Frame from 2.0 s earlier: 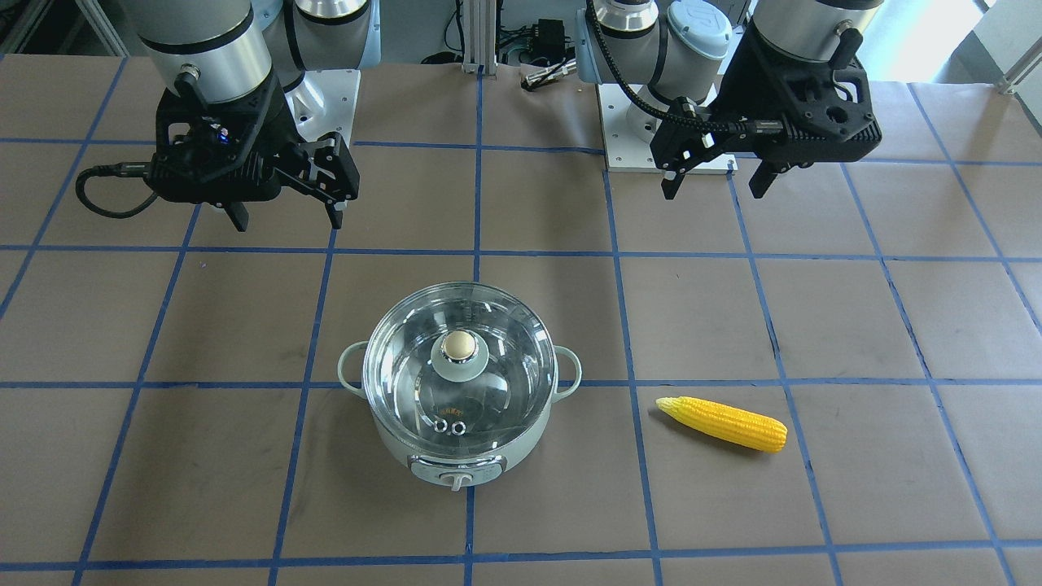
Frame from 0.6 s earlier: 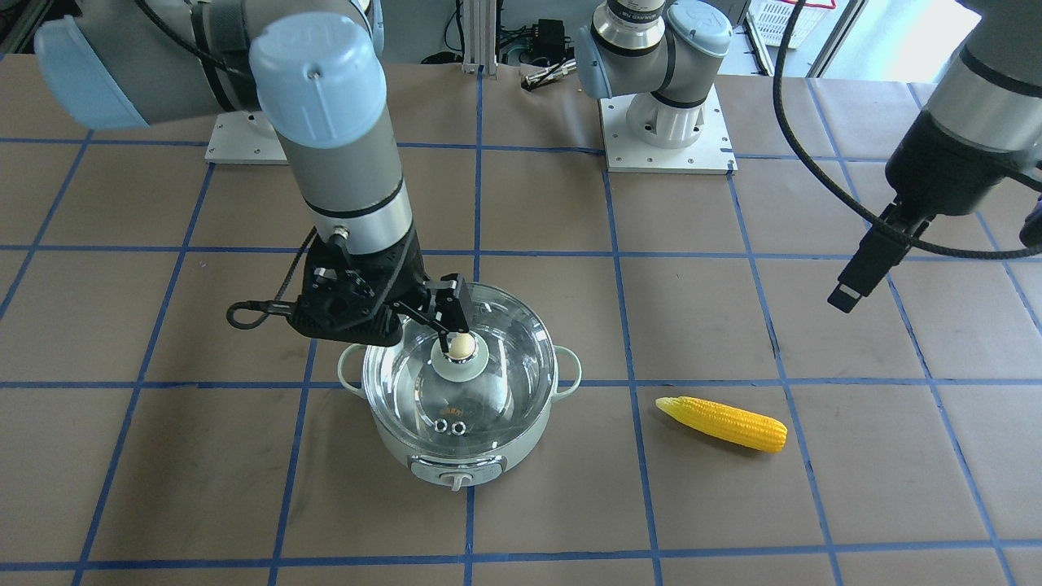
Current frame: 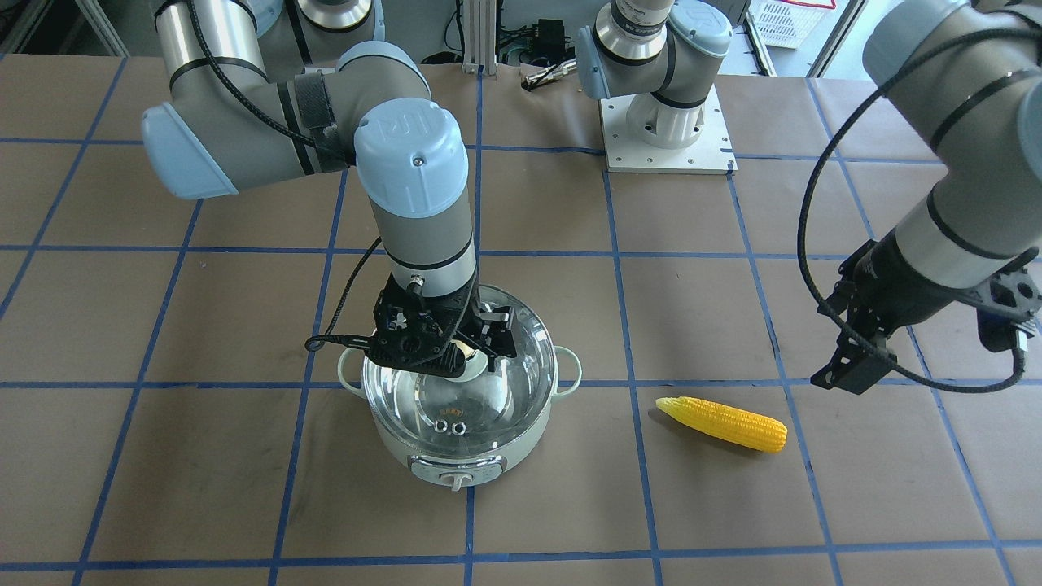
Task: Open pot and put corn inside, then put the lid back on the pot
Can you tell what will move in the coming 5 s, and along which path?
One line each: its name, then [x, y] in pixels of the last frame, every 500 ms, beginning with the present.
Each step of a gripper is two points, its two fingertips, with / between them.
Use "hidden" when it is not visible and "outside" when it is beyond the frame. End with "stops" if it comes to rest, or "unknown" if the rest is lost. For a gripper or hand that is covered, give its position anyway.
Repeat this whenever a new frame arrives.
glass pot lid with knob: [459, 368] [459, 368] [459, 368] [420, 357] [349, 338] [278, 319] [108, 317] [61, 328] [35, 341] [21, 348] [24, 348]
yellow corn cob: [723, 423] [723, 423] [723, 423] [722, 424] [721, 426] [720, 428] [728, 427] [665, 407] [591, 384] [530, 372] [488, 373]
robot's left gripper: [830, 307]/[824, 370] [794, 372]/[792, 438] [764, 388]/[761, 450] [749, 393]/[748, 454] [743, 402]/[742, 461] [747, 420]/[748, 457] [765, 419]/[769, 450] [761, 390]/[768, 417] [620, 377]/[624, 401] [519, 369]/[520, 392] [479, 383]/[478, 405]
robot's right gripper: [490, 365]/[420, 354] [492, 366]/[429, 355] [484, 367]/[439, 358] [481, 357]/[445, 352] [416, 321]/[377, 318] [236, 306]/[194, 309] [76, 313]/[32, 319] [35, 340]/outside [37, 340]/outside [42, 340]/[2, 346] [45, 340]/[5, 345]

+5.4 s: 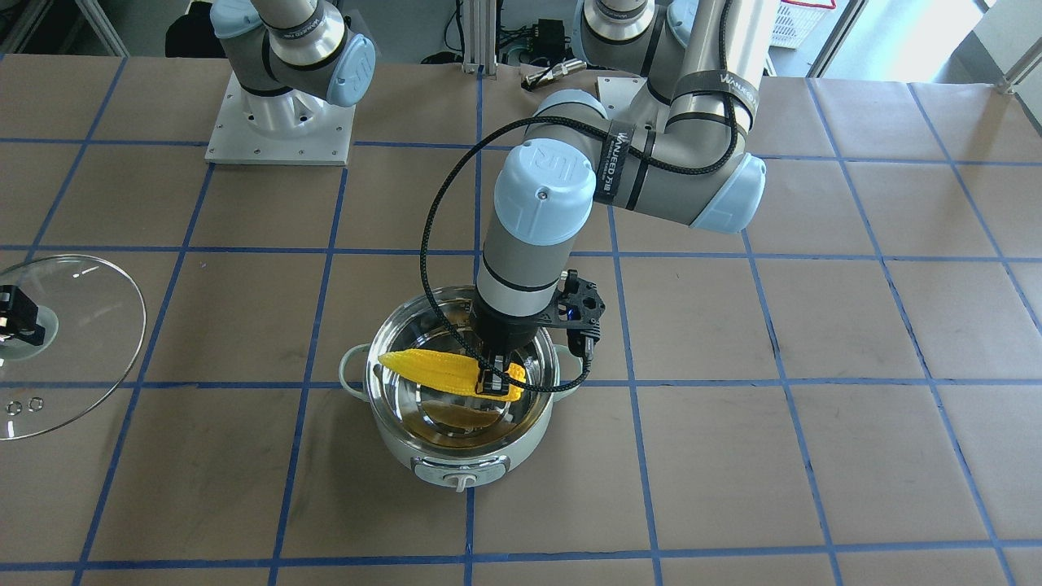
glass pot lid with knob: [26, 348] [23, 347] [16, 347] [54, 341] [158, 346] [276, 353] [398, 368] [423, 367] [448, 365] [462, 365] [460, 367]
robot's left gripper: [484, 375]/[483, 396] [491, 363]/[490, 384] [491, 348]/[489, 395] [504, 319]/[499, 379] [585, 300]/[559, 356] [706, 293]/[656, 337] [752, 257]/[673, 271] [757, 247]/[673, 249] [788, 238]/[702, 247] [797, 245]/[711, 255] [767, 261]/[685, 266]
robot's right gripper: [45, 340]/[4, 346] [40, 338]/outside [29, 338]/outside [61, 332]/[16, 334] [187, 329]/[144, 327] [317, 349]/[277, 347] [418, 359]/[380, 355] [460, 365]/[425, 358] [477, 363]/[442, 355] stops

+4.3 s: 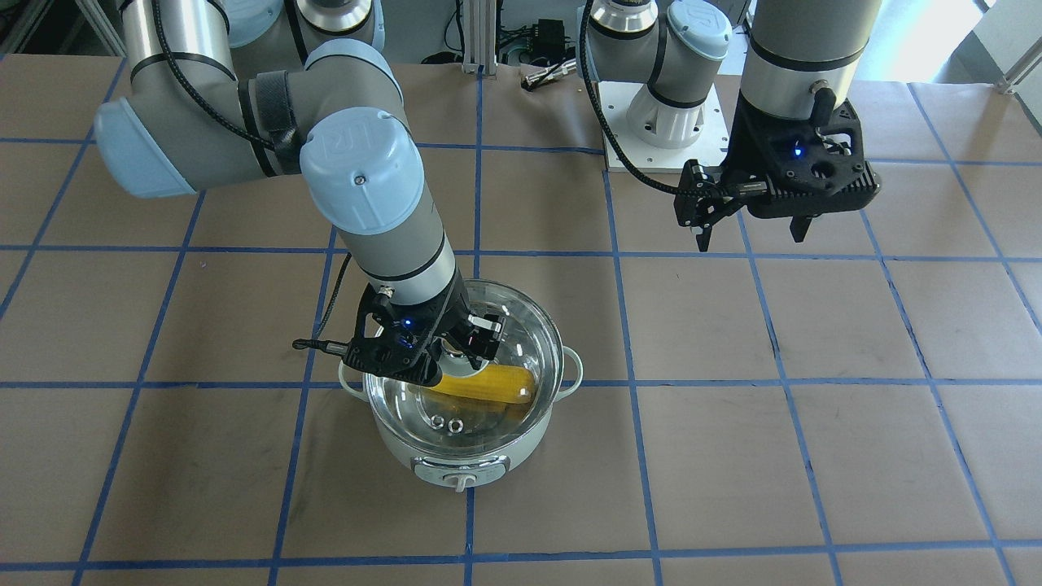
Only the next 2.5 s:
robot's left gripper: [794, 241]/[708, 251] [779, 257]/[696, 263] [765, 261]/[684, 265] [779, 262]/[700, 267] stops
robot's right gripper: [476, 362]/[441, 354] [475, 362]/[440, 354] [478, 364]/[430, 352] [468, 361]/[398, 349] [352, 273]/[267, 274] [290, 206]/[196, 218]

